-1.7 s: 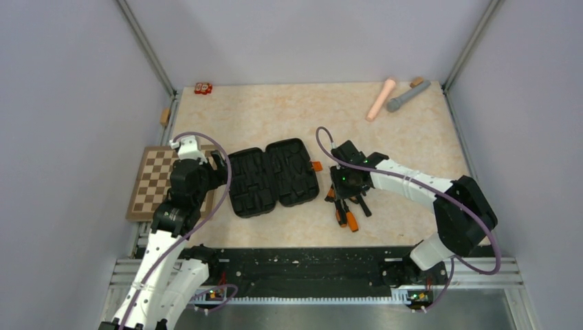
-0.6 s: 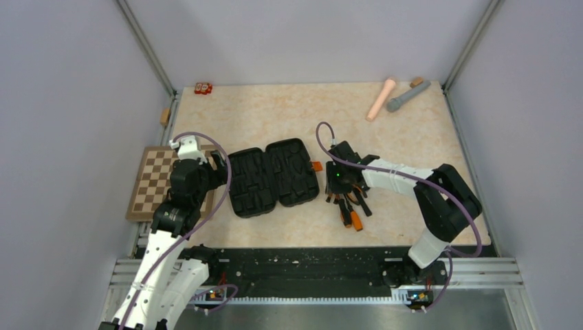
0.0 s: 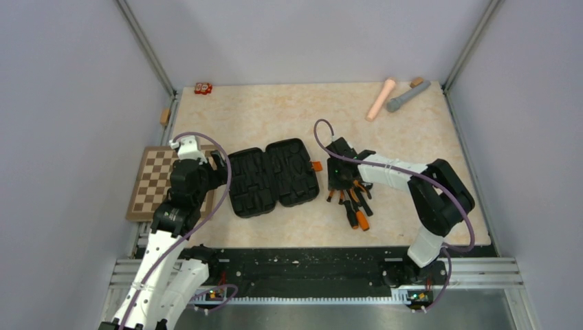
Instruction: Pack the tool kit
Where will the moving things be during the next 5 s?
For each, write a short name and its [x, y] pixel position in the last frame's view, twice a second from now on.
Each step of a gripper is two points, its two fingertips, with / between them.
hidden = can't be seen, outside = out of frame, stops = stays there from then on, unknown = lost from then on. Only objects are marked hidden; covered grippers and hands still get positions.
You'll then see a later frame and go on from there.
small orange precision screwdriver: [332, 186] [339, 189] [333, 188] [313, 191] [297, 193] [296, 192] [295, 191] [276, 175] [276, 166] [277, 163] [278, 168]
left gripper: [224, 168]/[216, 152] [224, 168]/[216, 152] [239, 169]/[225, 153] [263, 171]/[249, 154] [281, 180]/[272, 165] [287, 188]/[281, 176] [288, 189]/[285, 184] [269, 177]/[266, 175] [268, 170]/[265, 167] [269, 168]/[267, 165] [274, 172]/[271, 168]
right gripper: [330, 189]/[337, 189] [336, 190]/[342, 190] [330, 188]/[336, 188] [312, 192]/[317, 190] [299, 196]/[303, 193] [299, 195]/[302, 192] [299, 195]/[302, 191] [301, 166]/[317, 177] [290, 153]/[319, 178] [282, 151]/[309, 171] [282, 154]/[299, 167]

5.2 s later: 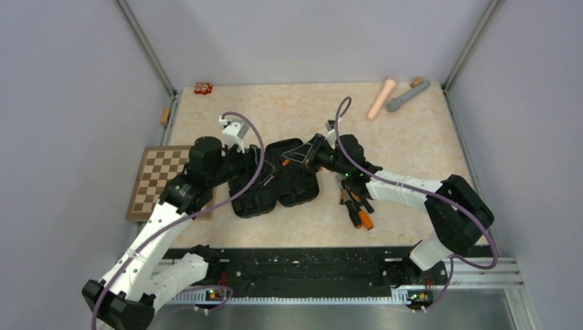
small orange precision screwdriver: [279, 170] [277, 171] [274, 171] [267, 171] [233, 174] [234, 184] [235, 187] [230, 178] [223, 166] [222, 170] [224, 171]
left gripper: [275, 173]/[272, 169] [279, 175]/[275, 171] [276, 174]/[271, 170] [269, 172]/[264, 169] [235, 173]/[230, 173] [236, 180]/[231, 181] [237, 181]/[232, 182] [231, 173]/[226, 174] [225, 163]/[219, 164] [224, 166]/[219, 167] [226, 168]/[221, 169]
right gripper: [282, 155]/[295, 165] [282, 157]/[289, 163] [279, 156]/[286, 162] [278, 154]/[285, 160] [311, 169]/[316, 167] [309, 166]/[314, 164] [307, 166]/[312, 164] [306, 166]/[312, 164] [306, 167]/[311, 165] [305, 166]/[311, 164] [310, 168]/[316, 166]

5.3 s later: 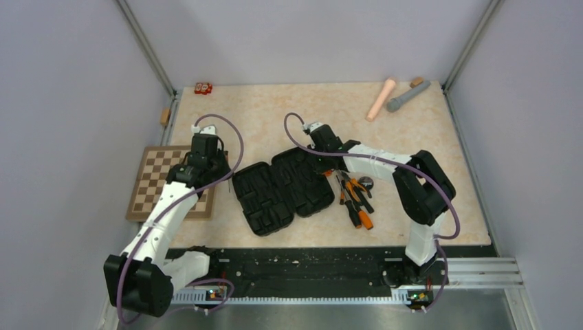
small orange precision screwdriver: [227, 170] [245, 180] [247, 190] [249, 199] [252, 203] [254, 206] [250, 204] [244, 198] stops
left gripper: [230, 169]/[224, 170] [247, 180]/[241, 180] [249, 188]/[243, 189] [250, 196]/[245, 198] [253, 197]/[247, 199] [254, 197]/[248, 198] [251, 195]/[245, 197] [245, 189]/[239, 191] stops

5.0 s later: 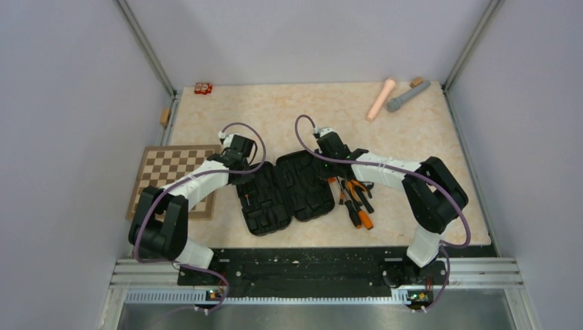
left gripper: [246, 188]/[240, 190] [246, 188]/[240, 190] [246, 189]/[240, 190] [246, 189]/[240, 191] [246, 189]/[240, 191] [245, 185]/[239, 187] [240, 174]/[233, 171] [227, 167]/[211, 138] [221, 179]/[206, 154] stops
right gripper: [322, 177]/[327, 175] [322, 177]/[327, 175] [322, 177]/[327, 175] [322, 177]/[327, 175] [322, 177]/[327, 175] [321, 177]/[327, 175] [320, 172]/[327, 170] [323, 159]/[334, 159] [336, 185]/[347, 185] [340, 195]/[350, 195] [342, 193]/[350, 193]

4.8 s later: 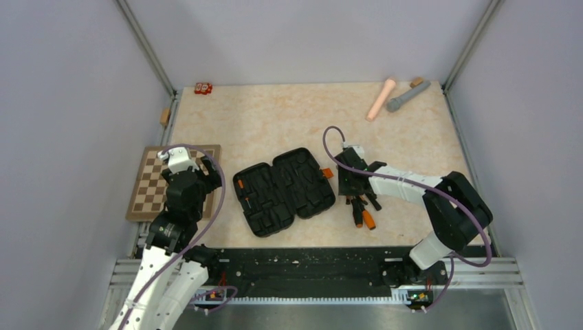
small orange precision screwdriver: [347, 188] [347, 188] [341, 180] [312, 165] [295, 157] [289, 166] [285, 179] [285, 188] [284, 190] [283, 179] [282, 165]
left gripper: [220, 181]/[206, 157] [220, 181]/[206, 157] [235, 172]/[219, 155] [275, 170]/[249, 151] [297, 178]/[275, 159] [292, 183]/[279, 169] [282, 185]/[277, 180] [282, 191]/[279, 186] [283, 192]/[280, 188] [282, 183]/[271, 175] [280, 170]/[259, 157]
right gripper: [342, 194]/[351, 194] [344, 190]/[350, 190] [339, 181]/[345, 181] [308, 165]/[314, 168] [291, 157]/[297, 161] [294, 164]/[307, 168] [302, 173]/[325, 179] [302, 178]/[324, 187] [304, 177]/[324, 188] [298, 175]/[317, 190] [290, 173]/[305, 192]

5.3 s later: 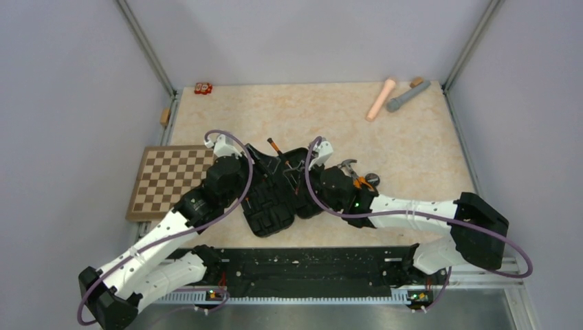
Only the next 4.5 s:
small orange precision screwdriver: [281, 155] [280, 157] [279, 158] [268, 171] [253, 189] [251, 192] stops
left gripper: [280, 161]/[251, 145] [280, 162]/[262, 151] [281, 162]/[274, 157] [270, 172]/[265, 170] [255, 186]/[249, 188] [254, 190]/[248, 192] stops
right gripper: [284, 171]/[297, 194] [282, 174]/[295, 197] [281, 178]/[293, 200] [288, 182]/[299, 195] [318, 179]/[325, 180] stops

